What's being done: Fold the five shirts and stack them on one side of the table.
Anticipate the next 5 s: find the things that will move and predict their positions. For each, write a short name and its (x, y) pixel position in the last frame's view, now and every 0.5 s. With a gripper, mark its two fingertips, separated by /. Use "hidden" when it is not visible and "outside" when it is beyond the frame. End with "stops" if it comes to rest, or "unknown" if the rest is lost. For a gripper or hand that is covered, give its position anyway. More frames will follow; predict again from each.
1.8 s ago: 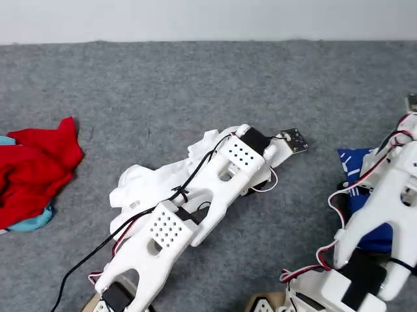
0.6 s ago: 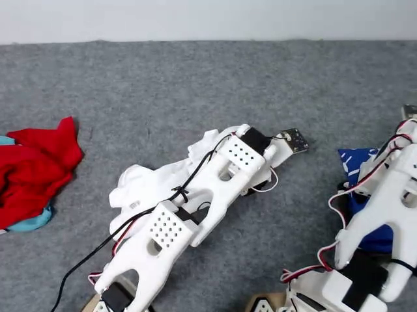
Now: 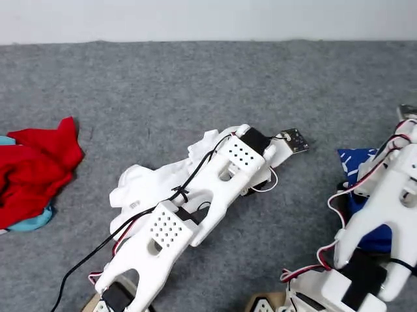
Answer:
white printed T-shirt: (184, 187) (188, 188) (236, 174) (250, 178) (263, 194) (263, 196) (263, 196) (263, 196) (263, 196) (263, 196) (262, 192)
left gripper: (246, 183)/(249, 187) (251, 185)/(254, 189) (293, 152)/(297, 156) (293, 149)/(301, 157) (259, 149)/(277, 164) (189, 150)/(207, 162) (168, 167)/(188, 179) (159, 187)/(182, 201) (159, 214)/(177, 228) (168, 223)/(180, 231) (171, 210)/(175, 213)
right gripper: (358, 195)/(368, 198) (358, 195)/(368, 198) (358, 195)/(368, 198) (358, 195)/(368, 198) (349, 187)/(360, 190) (301, 147)/(320, 148) (285, 138)/(304, 139) (276, 138)/(295, 137) (278, 139)/(291, 138) (281, 140)/(287, 139) (282, 132)/(287, 132)

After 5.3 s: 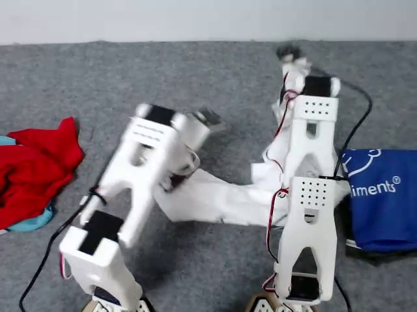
white printed T-shirt: (261, 185) (240, 143) (230, 128) (226, 138) (226, 138) (226, 138) (227, 136) (222, 120) (199, 84) (195, 80) (213, 57)
left gripper: (162, 187)/(166, 190) (125, 136)/(131, 138) (117, 121)/(122, 123) (132, 133)/(137, 135) (122, 141)/(127, 142) (122, 141)/(127, 142) (122, 141)/(127, 142) (126, 104)/(131, 106) (107, 37)/(113, 38) (104, 11)/(111, 11) (117, 7)/(124, 7)
right gripper: (283, 122)/(289, 121) (300, 92)/(306, 91) (315, 98)/(324, 99) (271, 127)/(288, 126) (180, 154)/(197, 148) (181, 178)/(193, 172) (209, 150)/(215, 147) (237, 97)/(243, 95) (265, 37)/(272, 35) (295, 22)/(302, 20) (314, 19)/(320, 17)

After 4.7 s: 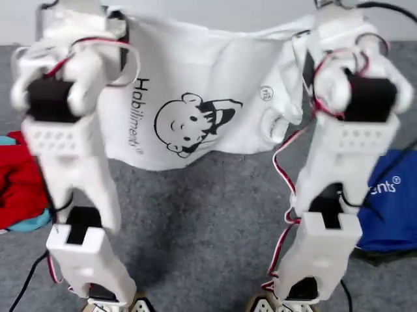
white printed T-shirt: (201, 90) (222, 36) (234, 79) (243, 123) (236, 164) (229, 174) (232, 174) (231, 172) (231, 171) (228, 168) (225, 164)
left gripper: (112, 14)/(119, 15) (121, 1)/(127, 1) (132, 39)/(138, 40) (138, 89)/(143, 92) (128, 179)/(133, 183) (125, 212)/(130, 215) (125, 213)/(130, 216) (126, 191)/(132, 194) (128, 164)/(134, 167) (121, 153)/(131, 155) (115, 141)/(129, 144)
right gripper: (308, 27)/(314, 26) (318, 13)/(324, 12) (330, 55)/(336, 53) (331, 108)/(337, 106) (295, 194)/(300, 190) (282, 210)/(287, 207) (292, 219)/(298, 215) (286, 201)/(292, 197) (276, 183)/(281, 180) (283, 152)/(292, 149) (290, 121)/(303, 118)

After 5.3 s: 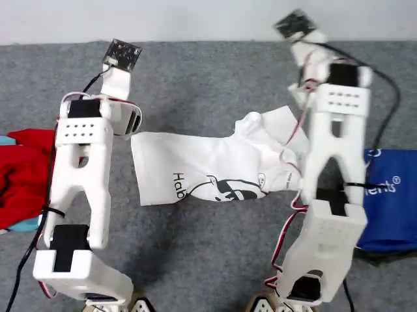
white printed T-shirt: (223, 162) (224, 163) (224, 163) (226, 164) (228, 165) (231, 165) (234, 166) (238, 168) stops
left gripper: (111, 135)/(127, 136) (115, 154)/(132, 161) (119, 174)/(137, 186) (122, 185)/(139, 199) (124, 183)/(137, 193) (126, 180)/(135, 187) (126, 180)/(134, 186) (126, 180)/(134, 187) (132, 167)/(146, 175) (130, 180)/(139, 186) (126, 190)/(134, 196)
right gripper: (294, 103)/(309, 99) (288, 137)/(303, 133) (282, 171)/(296, 167) (281, 192)/(294, 190) (290, 195)/(299, 194) (298, 198)/(305, 199) (310, 199)/(315, 201) (324, 198)/(329, 201) (324, 196)/(329, 199) (319, 191)/(326, 194) (301, 193)/(312, 195)

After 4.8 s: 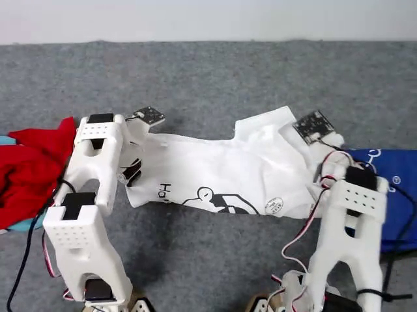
left gripper: (122, 182)/(129, 187) (132, 201)/(143, 211) (121, 219)/(134, 231) (106, 209)/(119, 220) (137, 187)/(148, 194) (158, 174)/(167, 179) (162, 175)/(168, 179) (162, 175)/(168, 179) (162, 175)/(168, 179) (162, 175)/(168, 179) (148, 164)/(155, 166)
right gripper: (312, 190)/(321, 193) (283, 198)/(299, 198) (302, 208)/(315, 213) (300, 203)/(312, 207) (296, 164)/(311, 166) (294, 137)/(311, 139) (289, 125)/(306, 127) (276, 120)/(291, 120) (263, 127)/(274, 126) (253, 126)/(260, 124) (239, 111)/(245, 109)

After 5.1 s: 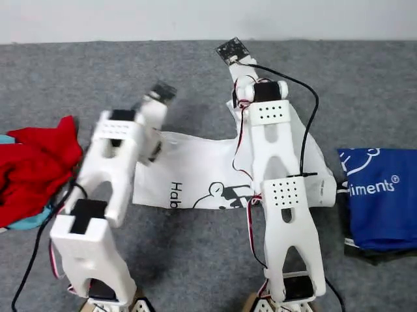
left gripper: (144, 161)/(151, 163) (133, 149)/(139, 151) (155, 155)/(162, 157) (155, 155)/(162, 157) (155, 153)/(162, 155) (154, 149)/(161, 151) (145, 141)/(156, 144) (138, 162)/(150, 167) (134, 195)/(145, 203) stops
right gripper: (235, 109)/(241, 107) (233, 115)/(239, 113) (240, 123)/(249, 121) (275, 155)/(289, 155) (294, 183)/(309, 186) (296, 196)/(308, 200) (299, 191)/(309, 194) (300, 189)/(309, 192) (301, 190)/(310, 192) (299, 193)/(309, 196) (306, 195)/(317, 199)

